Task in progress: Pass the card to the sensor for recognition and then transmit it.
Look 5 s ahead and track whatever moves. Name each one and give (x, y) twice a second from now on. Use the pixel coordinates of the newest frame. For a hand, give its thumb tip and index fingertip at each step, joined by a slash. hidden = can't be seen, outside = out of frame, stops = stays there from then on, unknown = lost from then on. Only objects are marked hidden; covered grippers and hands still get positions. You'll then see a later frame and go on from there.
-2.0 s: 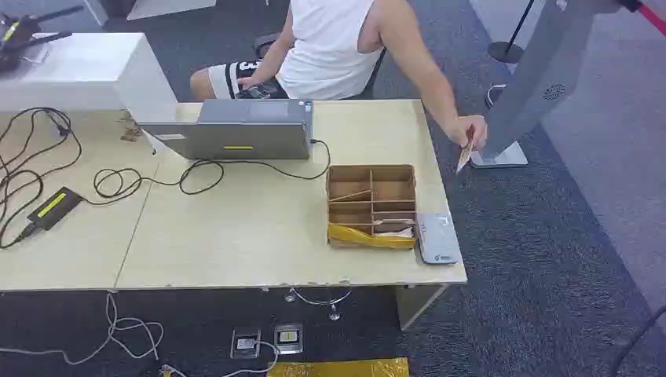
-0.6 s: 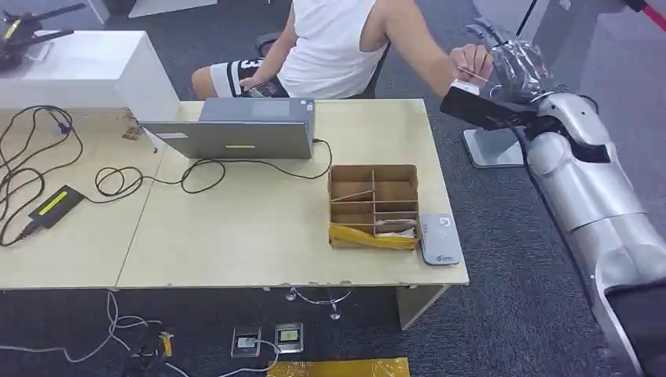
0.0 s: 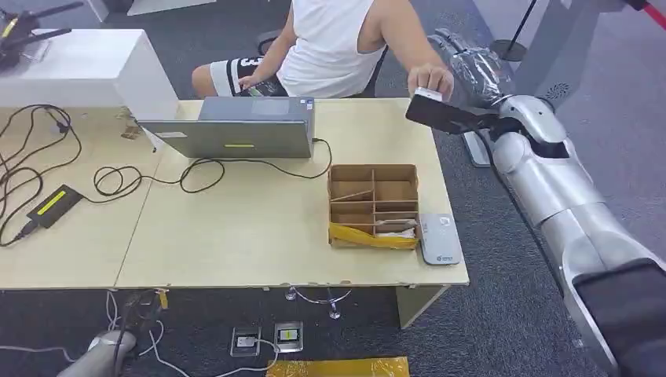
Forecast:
printed ID card: (430, 89) (427, 81) (442, 83) (456, 85) (471, 86) (476, 92) (491, 128) (489, 165) (463, 207) (444, 224) (439, 223)
right robot hand: (442, 96)/(430, 39) (433, 85)/(427, 72) (445, 88)/(439, 74) (456, 91)/(452, 76) (468, 94)/(465, 78) (475, 99)/(471, 87) (490, 133)/(487, 122) (488, 171)/(486, 160) (461, 214)/(456, 202) (442, 230)/(438, 219) (437, 229)/(431, 217)
left robot hand: (152, 310)/(137, 294) (152, 310)/(138, 294) (144, 325)/(129, 308) (137, 339)/(119, 323) (129, 354)/(109, 337) (148, 358)/(131, 341) (139, 365)/(121, 348) (133, 370)/(114, 353) outside outside outside
human hand on the left: (239, 80)/(255, 94) (239, 80)/(255, 94) (243, 62)/(252, 77) (246, 44)/(249, 61) (250, 26)/(247, 45) (254, 27)/(250, 45) (258, 34)/(255, 52) (260, 41)/(258, 59) (258, 46)/(259, 65) stops
human hand on the right: (415, 89)/(431, 86) (414, 84)/(430, 82) (382, 83)/(393, 86) (350, 82)/(356, 91) (317, 80)/(319, 95) (316, 80)/(319, 96) (316, 81)/(318, 98) stops

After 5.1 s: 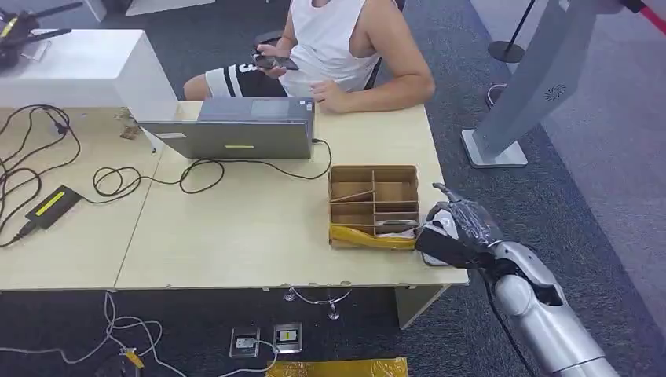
printed ID card: (438, 223) (462, 218) (463, 228) (453, 238) (449, 242) (462, 221) (482, 176) (509, 68) (471, 19) (451, 41) (429, 67)
right robot hand: (436, 229)/(430, 217) (458, 224)/(454, 213) (461, 234)/(456, 224) (451, 245)/(445, 234) (447, 248)/(442, 238) (459, 227)/(455, 216) (479, 183)/(475, 171) (507, 78)/(504, 62) (469, 28)/(463, 14) (451, 49)/(444, 36) (444, 79)/(434, 37)
left robot hand: outside outside outside outside outside outside outside outside (151, 363)/(129, 362) (151, 358)/(128, 357) (128, 356)/(106, 359)
human hand on the right: (314, 85)/(316, 101) (314, 86)/(316, 101) (314, 86)/(316, 101) (314, 86)/(316, 101) (314, 86)/(316, 101) (314, 87)/(316, 102) (328, 89)/(329, 103) (393, 93)/(393, 107) (443, 20)/(455, 68) (441, 47)/(458, 47) (430, 62)/(444, 70)

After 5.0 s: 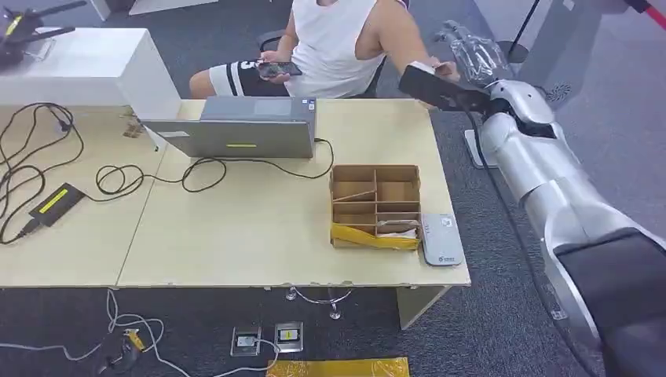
printed ID card: (429, 67) (383, 115) (365, 133) stops
small beige card: (396, 224) (396, 224) (396, 224) (393, 224) (393, 224) (393, 224) (393, 224) (393, 224) (393, 224) (395, 217) (399, 206)
right robot hand: (444, 79)/(434, 37) (415, 96)/(415, 33) (378, 126)/(384, 55) (379, 187)/(382, 120) (387, 207)/(389, 154) (385, 223)/(385, 174) (383, 235)/(382, 190) (384, 235)/(383, 189) (390, 233)/(385, 193) (395, 224)/(390, 193) (399, 212)/(397, 189)
left robot hand: (128, 356)/(106, 359) (111, 359)/(88, 349) (113, 363)/(90, 354) (124, 365)/(102, 357) (142, 364)/(120, 358) (154, 363)/(133, 362) (165, 361)/(144, 364) (168, 359)/(145, 364) stops
human hand on the right: (430, 62)/(444, 70) (398, 112)/(405, 122) (378, 133)/(377, 147) (375, 143)/(373, 157) stops

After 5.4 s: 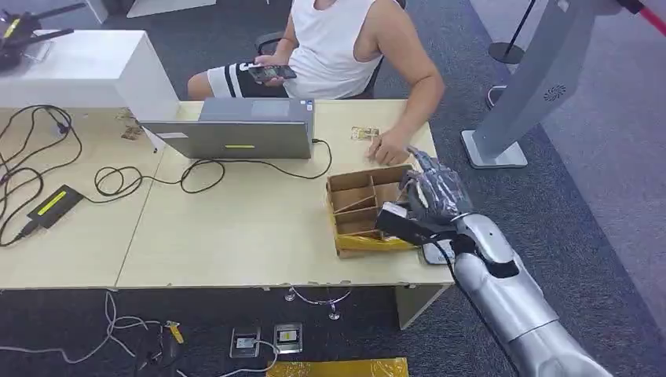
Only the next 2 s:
small beige card: (402, 197) (419, 110) (428, 97) (437, 111) (448, 133)
right robot hand: (403, 203)/(403, 186) (425, 118)/(421, 100) (430, 104)/(428, 87) (446, 107)/(446, 76) (492, 92)/(510, 14)
left robot hand: (171, 352)/(148, 357) (173, 349)/(150, 354) (177, 340)/(153, 349) (176, 341)/(153, 350) (175, 347)/(152, 353)
human hand on the right: (371, 147)/(371, 160) (409, 102)/(427, 115) (412, 95)/(433, 105) (426, 108)/(443, 117) (439, 128)/(455, 133)

